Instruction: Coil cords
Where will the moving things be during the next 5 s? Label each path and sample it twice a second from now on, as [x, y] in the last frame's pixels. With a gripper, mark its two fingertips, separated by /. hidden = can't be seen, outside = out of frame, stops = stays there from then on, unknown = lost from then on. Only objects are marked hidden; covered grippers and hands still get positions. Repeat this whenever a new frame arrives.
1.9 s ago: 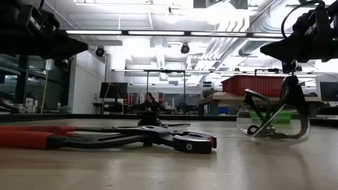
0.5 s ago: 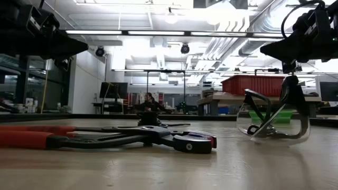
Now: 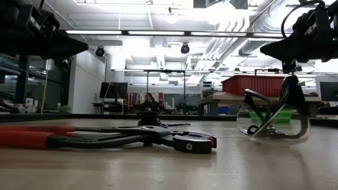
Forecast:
black cord spool: [149, 119] [149, 119] [149, 119] [149, 119] [149, 119] [149, 119] [149, 118] [148, 116] [148, 104] [153, 55] [166, 44]
black cord: [156, 122] [156, 122] [156, 122] [156, 122] [156, 122] [156, 122] [156, 121] [154, 120] [155, 108] [163, 54] [177, 42]
robot's left gripper: [88, 48]/[88, 48] [91, 36]/[91, 36] [98, 31]/[98, 31] [147, 20]/[147, 20] [156, 33]/[156, 33] [135, 87]/[139, 78] [130, 109]/[142, 97] [136, 121]/[149, 111] [148, 88]/[149, 87] [149, 41]/[149, 41] [164, 42]/[164, 42]
robot's right gripper: [261, 51]/[261, 51] [261, 51]/[261, 52] [261, 51]/[261, 51] [261, 51]/[261, 51] [262, 18]/[262, 18] [238, 25]/[238, 26] [238, 59]/[244, 67] [241, 55]/[245, 63] [234, 43]/[237, 52] [208, 21]/[208, 30] [192, 21]/[193, 25]

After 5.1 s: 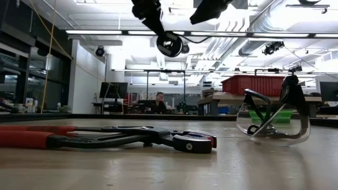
black cord spool: [170, 44] [173, 41] [177, 38] [177, 38] [177, 38] [181, 64] [177, 120] [173, 119] [174, 119] [175, 119] [177, 119]
black cord: [180, 42] [183, 40] [186, 37] [186, 37] [186, 37] [186, 57] [192, 115] [194, 113] [194, 112] [194, 109] [194, 106]
robot's left gripper: [166, 40]/[166, 40] [168, 37]/[168, 37] [172, 34]/[172, 34] [172, 34]/[172, 34] [174, 33]/[174, 33] [163, 38]/[163, 37] [148, 55]/[150, 50] [134, 76]/[138, 68] [122, 82]/[124, 76] [126, 84]/[128, 80] [124, 85]/[125, 82]
robot's right gripper: [190, 24]/[191, 27] [187, 31]/[188, 32] [187, 32]/[188, 33] [187, 31]/[187, 32] [188, 33]/[188, 33] [191, 22]/[191, 22] outside [224, 25]/[223, 28] [200, 75]/[211, 90] [184, 103]/[196, 117] [192, 106]/[194, 108]

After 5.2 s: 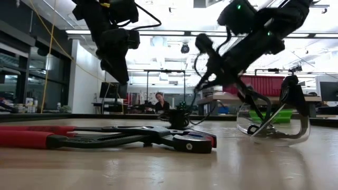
black cord spool: [177, 119] [177, 115] [188, 114] [192, 114] stops
black cord: [194, 105] [188, 92] [186, 86] [191, 109] [192, 115] stops
robot's left gripper: [127, 83]/[129, 79] [157, 21]/[160, 13] [146, 1]/outside [139, 20]/[141, 14] [164, 67]/[168, 60] [172, 109]/[183, 102] [180, 112]/[190, 103] [186, 110]/[187, 109] [184, 111]/[189, 107] [182, 113]/[191, 105] [182, 110]/[191, 103]
robot's right gripper: [194, 87]/[194, 87] [192, 1]/[192, 1] outside outside outside outside outside outside outside outside outside

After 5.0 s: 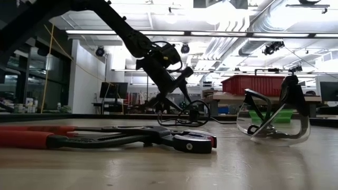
black cord: [192, 115] [192, 115] [192, 115] [192, 115] [192, 115] [193, 115] [179, 107] [155, 95] [136, 87] [139, 91] [141, 91]
robot's left gripper: [182, 110]/[191, 103] [190, 91]/[197, 82] [194, 95]/[201, 87] [180, 110]/[189, 103] [185, 116]/[194, 109] [195, 114]/[201, 109] [192, 67]/[192, 67] outside outside outside outside

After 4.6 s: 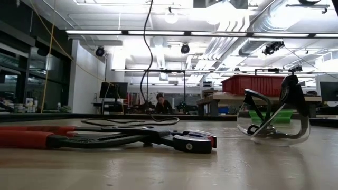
black cord: [140, 91] [142, 91] [143, 90] [145, 90] [146, 89] [153, 88] [151, 88] [150, 87] [148, 87] [146, 87] [145, 84]

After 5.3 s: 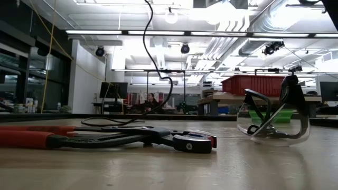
black cord: [145, 82] [138, 80] [137, 80] [135, 79] [131, 78] [129, 78] [127, 78] [129, 78] [133, 79] [137, 80] [136, 80]

